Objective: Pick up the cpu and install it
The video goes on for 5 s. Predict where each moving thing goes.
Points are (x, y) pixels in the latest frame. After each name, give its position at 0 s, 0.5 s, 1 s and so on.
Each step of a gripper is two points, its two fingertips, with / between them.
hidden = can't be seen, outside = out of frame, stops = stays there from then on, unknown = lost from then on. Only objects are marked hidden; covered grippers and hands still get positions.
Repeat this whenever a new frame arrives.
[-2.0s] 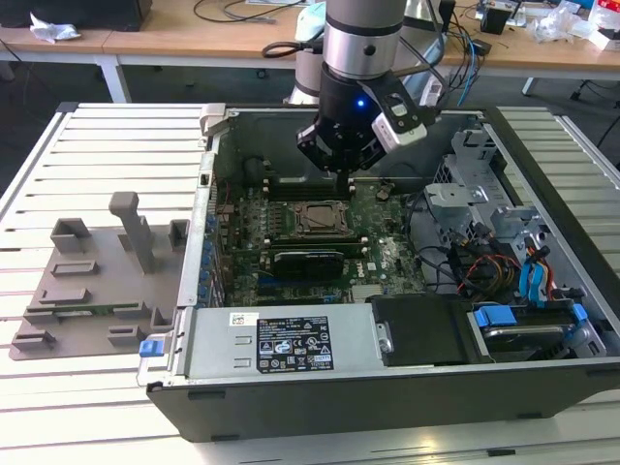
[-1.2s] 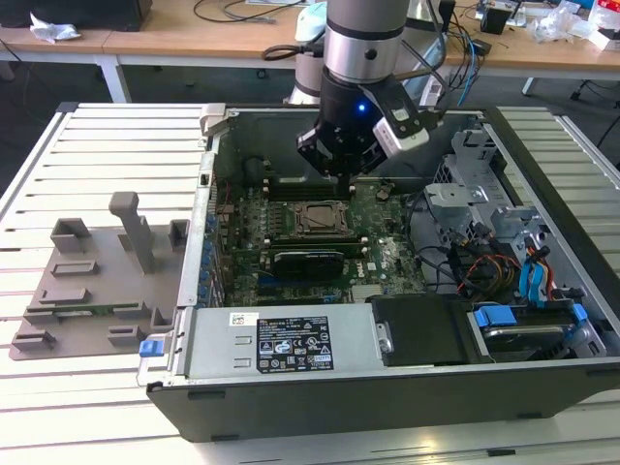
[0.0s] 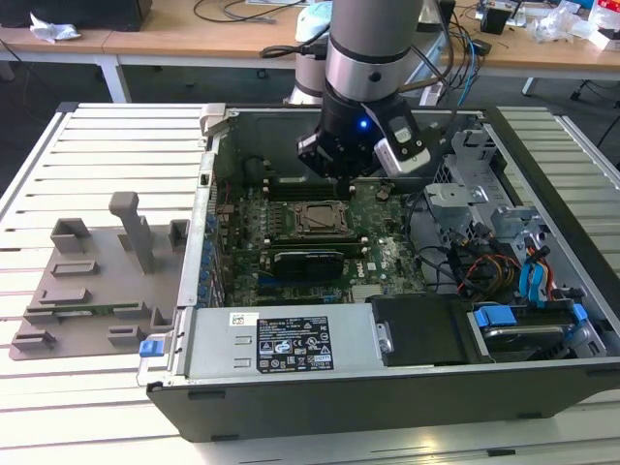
gripper: (340, 192)/(340, 192) (341, 197)/(340, 197) (340, 201)/(340, 201) (339, 206)/(339, 206) (339, 210)/(338, 210) (337, 214)/(337, 214) (330, 220)/(330, 220) (320, 224)/(320, 224) (309, 230)/(309, 230) (303, 233)/(303, 233) (292, 236)/(292, 236)

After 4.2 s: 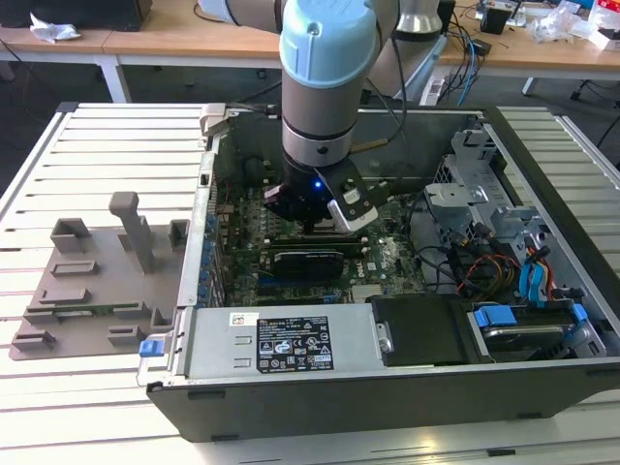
gripper: (307, 231)/(307, 231) (300, 234)/(299, 234) (289, 236)/(289, 236) (289, 234)/(289, 234) (289, 232)/(288, 232) (289, 231)/(289, 231) (292, 227)/(291, 227) (296, 230)/(296, 230) (306, 231)/(306, 231) (313, 225)/(312, 225) (320, 220)/(320, 220)

